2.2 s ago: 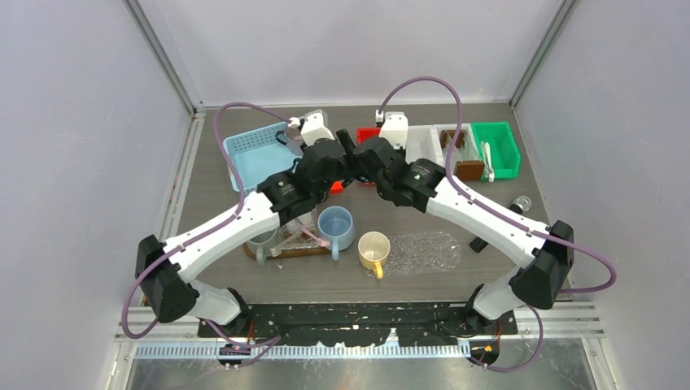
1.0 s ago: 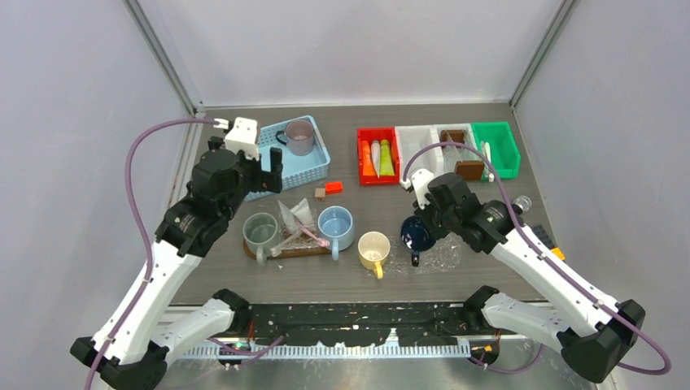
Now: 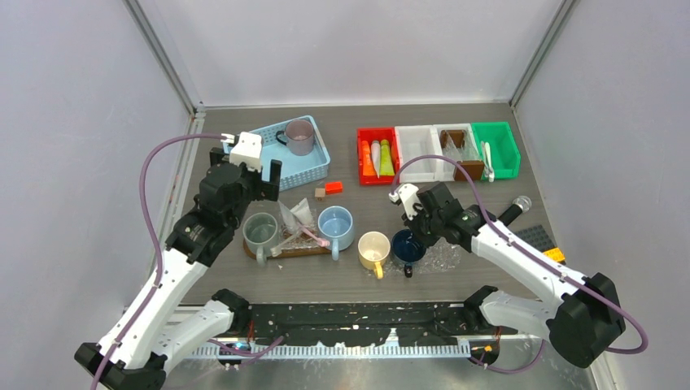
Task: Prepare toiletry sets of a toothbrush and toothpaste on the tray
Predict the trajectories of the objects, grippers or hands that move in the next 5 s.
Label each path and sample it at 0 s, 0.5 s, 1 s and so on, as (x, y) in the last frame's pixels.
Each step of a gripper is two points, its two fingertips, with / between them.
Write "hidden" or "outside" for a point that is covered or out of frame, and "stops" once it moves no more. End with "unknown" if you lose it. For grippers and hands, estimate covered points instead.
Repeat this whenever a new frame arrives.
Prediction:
mauve mug with black handle: (299, 137) (299, 137) (299, 137) (299, 137) (299, 137) (299, 137) (301, 140) (299, 148) (289, 160) stops
robot's left gripper: (237, 164)/(275, 172) (236, 163)/(274, 171) (237, 163)/(274, 171) (248, 147)/(283, 156) (266, 125)/(292, 135) (282, 121)/(294, 126) (289, 128)/(294, 129) (288, 138)/(289, 138) (275, 158)/(276, 158) (264, 135)/(285, 140) (281, 153)/(292, 161)
robot's right gripper: (416, 236)/(417, 236) (416, 238)/(417, 238) (414, 240)/(423, 230) (419, 213)/(449, 197) (435, 196)/(471, 193) (431, 197)/(466, 194) (430, 199)/(465, 195) (430, 199)/(464, 196) (428, 200)/(462, 196) (426, 202)/(460, 198) (423, 204)/(456, 198)

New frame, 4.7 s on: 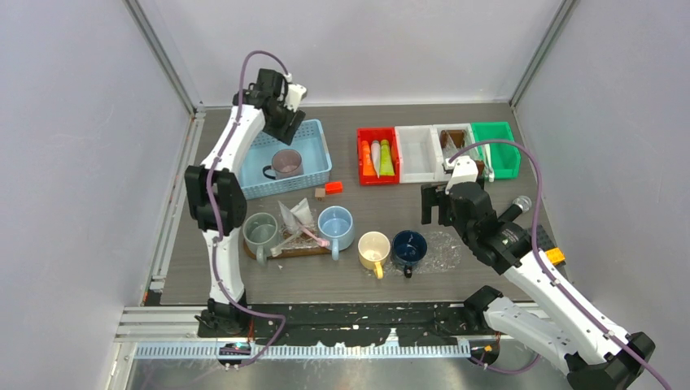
mauve mug with black handle: (286, 164) (286, 164) (292, 162) (287, 141) (311, 135) (342, 147) (359, 163) (364, 165) (378, 170) (408, 181) (446, 208)
robot's left gripper: (274, 134)/(290, 142) (282, 154)/(289, 160) (284, 153)/(285, 154) (273, 127)/(274, 127) (295, 133)/(296, 133) (327, 148)/(329, 148) (342, 159)/(344, 159) (350, 161)/(351, 161) (359, 163)/(371, 163) (333, 149)/(367, 153) (239, 152)/(277, 150)
robot's right gripper: (424, 203)/(458, 198) (422, 205)/(455, 199) (417, 207)/(450, 200) (410, 190)/(443, 186) (395, 176)/(426, 173) (370, 147)/(395, 145) (366, 150)/(386, 150) (375, 155)/(386, 155) (396, 164)/(397, 164) (429, 172)/(430, 172) (465, 202)/(466, 202)

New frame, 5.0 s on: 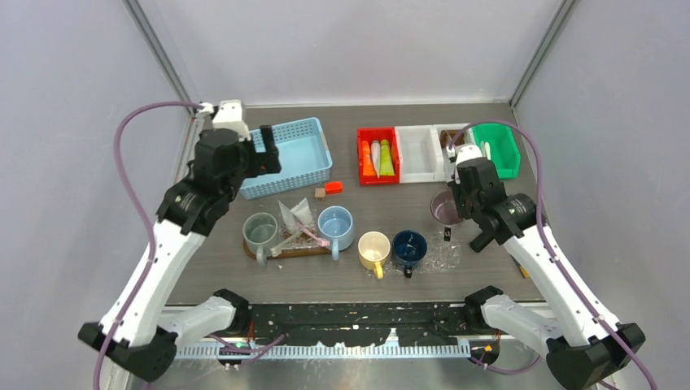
mauve mug with black handle: (447, 209) (448, 226) (448, 240) stops
robot's left gripper: (240, 152)/(278, 149) (207, 168)/(248, 164) (196, 168)/(238, 163) (196, 168)/(238, 164) (196, 168)/(238, 164) (195, 168)/(237, 164) (195, 168)/(236, 164) (194, 168)/(235, 164) (194, 167)/(236, 164) (200, 166)/(241, 164) (203, 167)/(243, 165)
robot's right gripper: (465, 201)/(466, 201) (461, 221)/(463, 220) (461, 233)/(463, 232) (457, 232)/(461, 230) (456, 233)/(458, 232) (448, 235)/(457, 231) (458, 235)/(462, 233) (458, 235)/(462, 233) (446, 202)/(476, 197) (451, 208)/(484, 222) (458, 231)/(481, 243)

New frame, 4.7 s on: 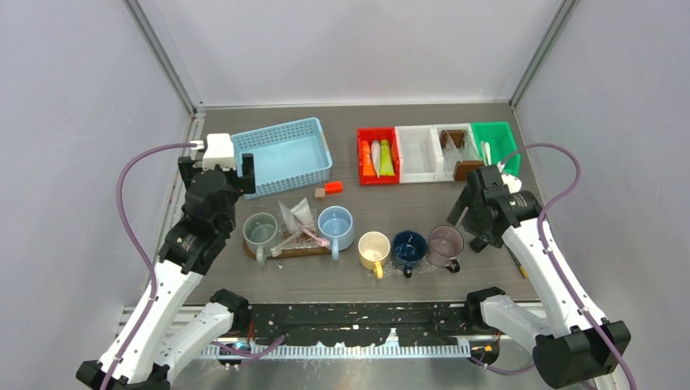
robot's right gripper: (456, 223)/(485, 239) (458, 239)/(473, 246) (459, 243)/(465, 247) (462, 248)/(466, 251) (456, 206)/(475, 216) (468, 159)/(493, 168) (485, 149)/(507, 160) (492, 152)/(507, 161) (487, 158)/(497, 163) (491, 162)/(493, 163) (500, 151)/(502, 152)

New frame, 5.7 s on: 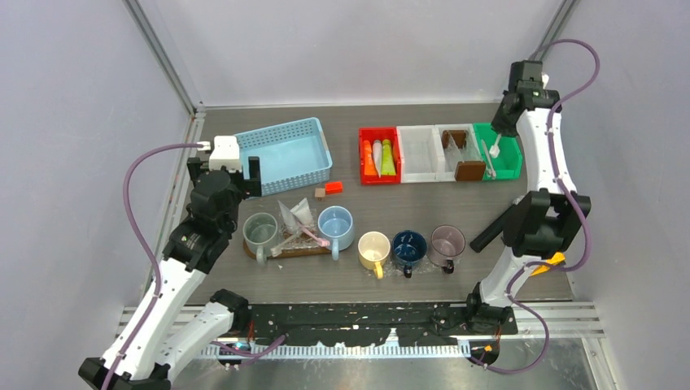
white toothbrush: (497, 142) (451, 160) (411, 202) (397, 234) (396, 257) (392, 255) (386, 254) stops
robot's right gripper: (499, 133)/(502, 134) (446, 146)/(448, 146) (407, 202)/(409, 200) (391, 245)/(393, 243) (394, 259)/(396, 258) (389, 259)/(391, 257) (383, 255)/(391, 248) (383, 213)/(402, 203) (464, 157)/(489, 164) (513, 149)/(527, 165) (496, 153)/(507, 164)

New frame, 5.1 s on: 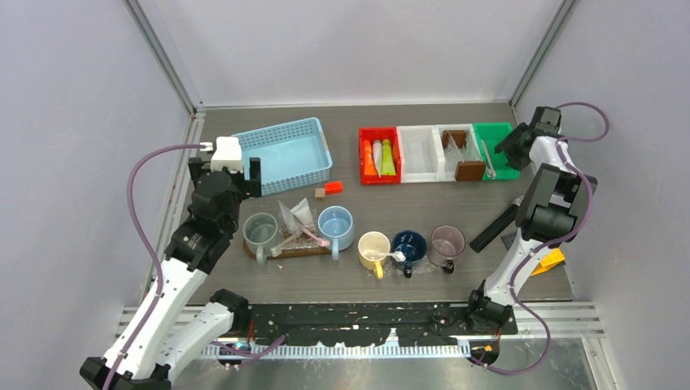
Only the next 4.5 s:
pink toothbrush: (487, 158) (491, 159) (499, 158) (506, 151) (478, 172) (449, 193) (435, 217) (431, 242) (426, 252) (420, 256)
robot's right gripper: (496, 153)/(506, 163) (486, 159)/(493, 166) (493, 163)/(494, 164) (510, 146)/(512, 147) (488, 140)/(490, 141) (440, 192)/(442, 192) (426, 228)/(428, 228) (424, 253)/(426, 254) (421, 257)/(423, 258) (416, 252)/(426, 255)

